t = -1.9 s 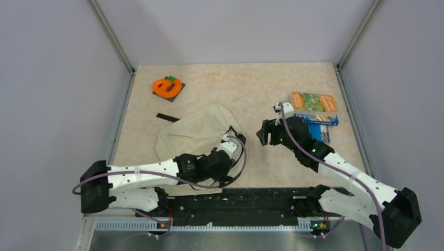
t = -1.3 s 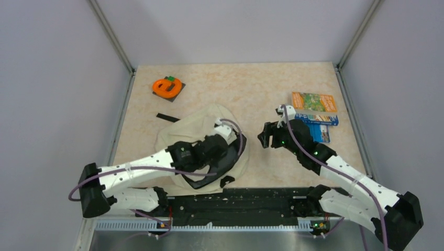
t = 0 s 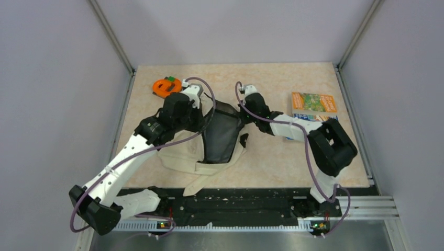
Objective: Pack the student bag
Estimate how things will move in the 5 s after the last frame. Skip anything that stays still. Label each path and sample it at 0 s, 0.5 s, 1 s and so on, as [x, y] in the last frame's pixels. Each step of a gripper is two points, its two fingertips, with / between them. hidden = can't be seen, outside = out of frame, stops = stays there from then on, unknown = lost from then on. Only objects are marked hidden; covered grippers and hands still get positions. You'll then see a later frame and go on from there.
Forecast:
orange and green book: [314, 103] [314, 103] [314, 103] [314, 103] [314, 103] [314, 103] [311, 103] [306, 100] [300, 90] [278, 102] [253, 123]
robot's left gripper: [205, 122]/[205, 122] [196, 114]/[196, 114] [195, 118]/[195, 118] stops
robot's right gripper: [241, 115]/[241, 115] [234, 112]/[249, 107] [298, 104]/[318, 110] [325, 103]/[342, 112] [326, 98]/[340, 105] [320, 96]/[330, 102] [321, 96]/[323, 99] [324, 89]/[325, 90] [323, 76]/[325, 77] [278, 90]/[279, 90] [246, 123]/[248, 123]

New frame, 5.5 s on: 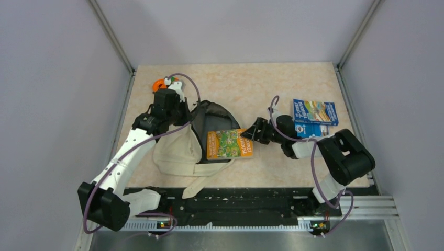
orange and green book: [230, 144] [229, 143] [231, 132] [219, 130] [209, 128] [205, 122] [200, 125] [186, 128] stops
robot's right gripper: [241, 134]/[250, 137] [237, 143]/[239, 144] [243, 130]/[245, 130] [228, 133]/[230, 134] [208, 129]/[210, 130] [211, 120]/[213, 121] [207, 128]/[209, 129] [191, 128]/[193, 129] [198, 127]/[212, 128] [236, 116]/[253, 115] [299, 114]/[314, 124]

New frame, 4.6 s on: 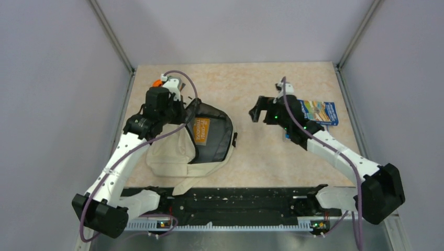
dark blue illustrated book: [315, 112] [315, 112] [315, 112] [315, 112] [314, 112] [314, 112] [319, 104] [307, 91] [275, 99] [239, 115] [214, 123]
robot's right gripper: [250, 112]/[268, 113] [306, 116]/[320, 128] [329, 118]/[338, 133] [331, 116]/[337, 130] [332, 110]/[336, 120] [329, 110]/[330, 116] [332, 107]/[332, 110] [336, 82]/[337, 84] [277, 105]/[278, 106] [244, 117]/[246, 118] [226, 111]/[228, 112]

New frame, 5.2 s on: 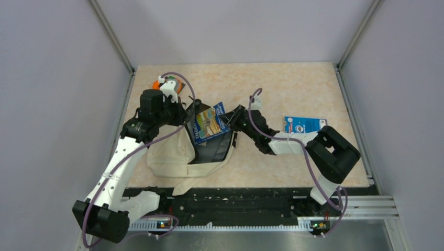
beige backpack: [190, 141] [189, 141] [180, 141] stops
orange and green book: [189, 130] [189, 130] hidden hidden hidden [178, 128] stops
dark blue illustrated book: [207, 124] [198, 127] [185, 130] [188, 132] [183, 133] [174, 131] stops
robot's right gripper: [220, 116]/[222, 117] [212, 122]/[215, 123] [198, 127]/[201, 129] [199, 136]/[209, 139] [199, 137]/[202, 138] [188, 136]/[190, 137] [192, 137]/[204, 136] [253, 109]/[270, 111] [314, 128]/[329, 141] [320, 134]/[334, 147] [318, 134]/[329, 143]

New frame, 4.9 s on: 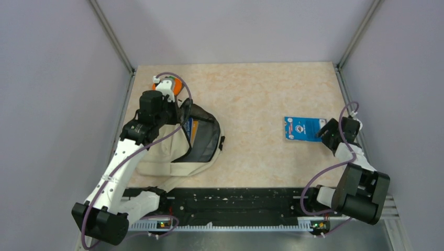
light blue book: [307, 130] [305, 128] [301, 125] [295, 121] [283, 107] [246, 111] [240, 120] [240, 121] [234, 132] [233, 154] [236, 155]
robot's left gripper: [181, 112]/[181, 112] [181, 112]/[181, 112] [181, 112]/[181, 112] [171, 111]/[185, 112] [182, 103]/[200, 108] [212, 110]/[222, 118] [223, 116]/[232, 125] [228, 118]/[233, 124] [223, 132]/[225, 134] [223, 153]/[224, 156] [224, 154]/[225, 157]
robot's right gripper: [318, 134]/[329, 144] [319, 127]/[329, 136] [318, 126]/[324, 132] [318, 122]/[319, 122] [293, 98]/[294, 98] [263, 97]/[263, 97] [257, 101]/[257, 101] [257, 103]/[257, 103] [257, 103]/[268, 92] [243, 128]/[245, 112] [232, 146]/[230, 137]

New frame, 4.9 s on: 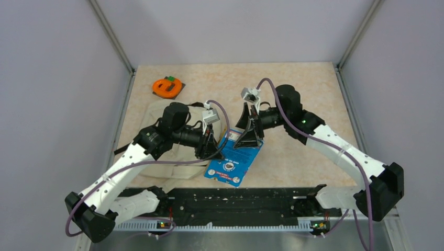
light blue book: [234, 157] [249, 144] [264, 131] [269, 128] [271, 129] [258, 128] [229, 131] [212, 124] [198, 123] [187, 122] hidden
robot's left gripper: [224, 154]/[225, 157] [222, 148]/[225, 155] [208, 135]/[225, 141] [209, 138]/[227, 143] [203, 134]/[214, 137] [198, 126]/[198, 126] [190, 122]/[190, 122] [188, 118]/[188, 118] stops
robot's right gripper: [232, 146]/[230, 136] [233, 140]/[233, 138] [266, 115]/[268, 115] [277, 116]/[280, 116] [276, 120]/[279, 120] [266, 118]/[269, 119] [237, 122]/[238, 123] [221, 115]/[223, 116] [207, 114]/[208, 116] [200, 117]/[202, 118] [188, 123]/[199, 127]

